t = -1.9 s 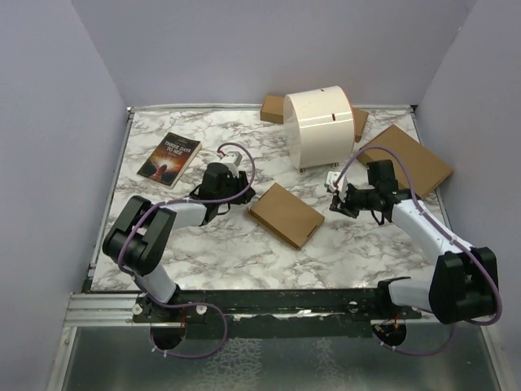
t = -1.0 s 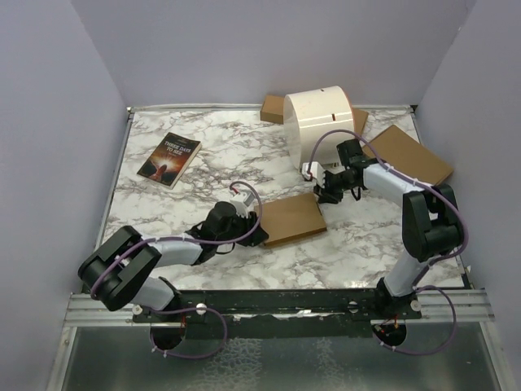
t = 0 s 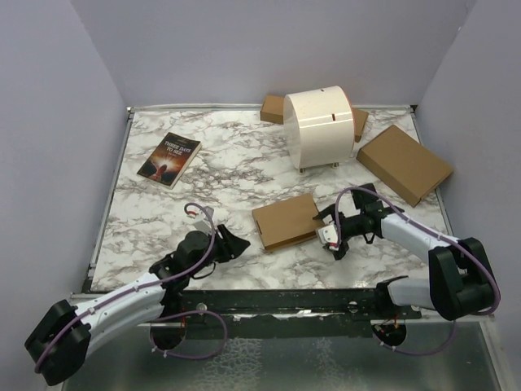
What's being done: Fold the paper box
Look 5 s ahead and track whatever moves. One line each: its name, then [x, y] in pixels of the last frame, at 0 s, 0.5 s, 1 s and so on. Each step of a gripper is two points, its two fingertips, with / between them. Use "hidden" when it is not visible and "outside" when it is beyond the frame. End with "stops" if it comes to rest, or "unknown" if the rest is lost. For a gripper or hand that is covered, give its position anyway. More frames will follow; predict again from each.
robot's left gripper: [241, 244]/[249, 242] [242, 219]/[258, 220] [255, 249]/[263, 247] [256, 253]/[265, 248] [258, 257]/[265, 251] [262, 256]/[269, 251] [261, 253]/[267, 248] [263, 253]/[267, 250] stops
robot's right gripper: [323, 246]/[313, 218] [322, 237]/[313, 214] [320, 234]/[312, 214] stops

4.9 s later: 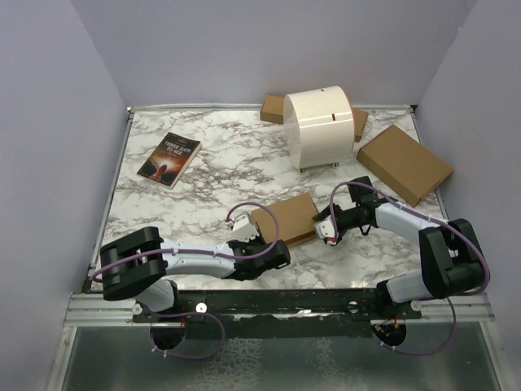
robot's left gripper: [265, 253]/[269, 251] [266, 254]/[270, 252] [267, 256]/[271, 254] [268, 256]/[272, 255] [267, 256]/[271, 255] [266, 257]/[270, 255] [265, 258]/[271, 256] [267, 262]/[274, 260] [264, 265]/[271, 262] [266, 258]/[277, 259] [272, 275]/[283, 275]

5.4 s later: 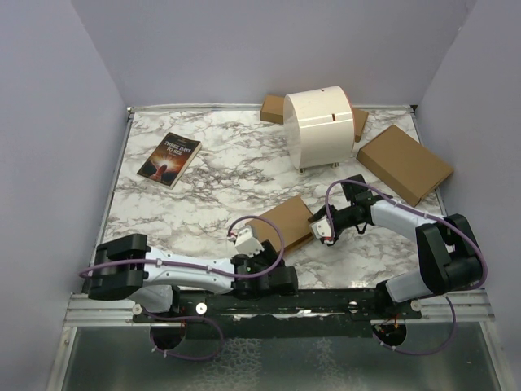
robot's left gripper: [268, 267]/[281, 261] [265, 266]/[276, 259] [266, 264]/[275, 258] [270, 265]/[275, 261] [270, 265]/[278, 261] [270, 265]/[278, 261] [270, 264]/[279, 261] [270, 264]/[279, 260] [270, 264]/[279, 260] [270, 265]/[282, 260] [256, 268]/[272, 263]

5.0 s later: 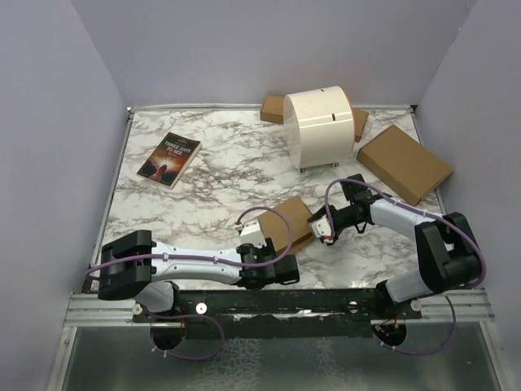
robot's left gripper: [256, 268]/[272, 263] [264, 260]/[281, 255] [263, 261]/[278, 257] [262, 261]/[273, 259] [263, 261]/[271, 259] [264, 261]/[270, 259] [265, 261]/[270, 259] [262, 262]/[269, 260] [262, 262]/[268, 260] [258, 263]/[270, 260] [264, 259]/[271, 259]

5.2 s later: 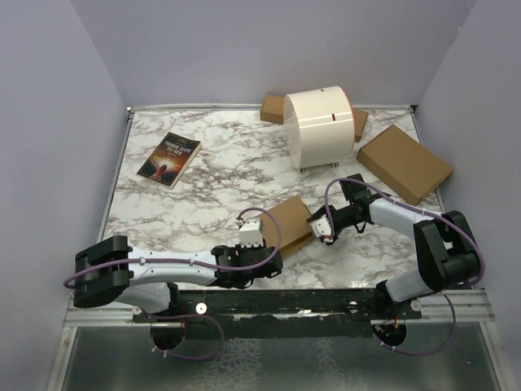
robot's left gripper: [262, 263]/[267, 263] [268, 262]/[274, 262] [266, 261]/[272, 261] [265, 261]/[272, 261] [266, 260]/[273, 259] [264, 260]/[271, 259] [253, 255]/[266, 254] [273, 245]/[286, 262] [270, 246]/[276, 270] [270, 243]/[276, 266] [267, 250]/[270, 261]

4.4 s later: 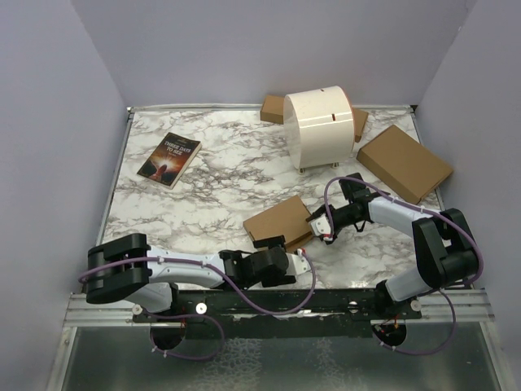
robot's left gripper: [271, 244]/[278, 269] [266, 247]/[271, 265] [267, 249]/[270, 262] [266, 237]/[276, 263] [266, 241]/[271, 266] [266, 248]/[266, 253] [266, 240]/[270, 255] [263, 238]/[269, 264] [267, 246]/[268, 254] [266, 242]/[268, 257] [264, 222]/[276, 242]
robot's right gripper: [313, 235]/[306, 221] [313, 235]/[306, 221] [313, 235]/[306, 221] [313, 235]/[306, 221] [312, 234]/[306, 221] [312, 234]/[306, 221] [313, 236]/[305, 217] [317, 240]/[309, 220] [314, 228]/[310, 219] [314, 226]/[312, 219] [305, 244]/[294, 218]

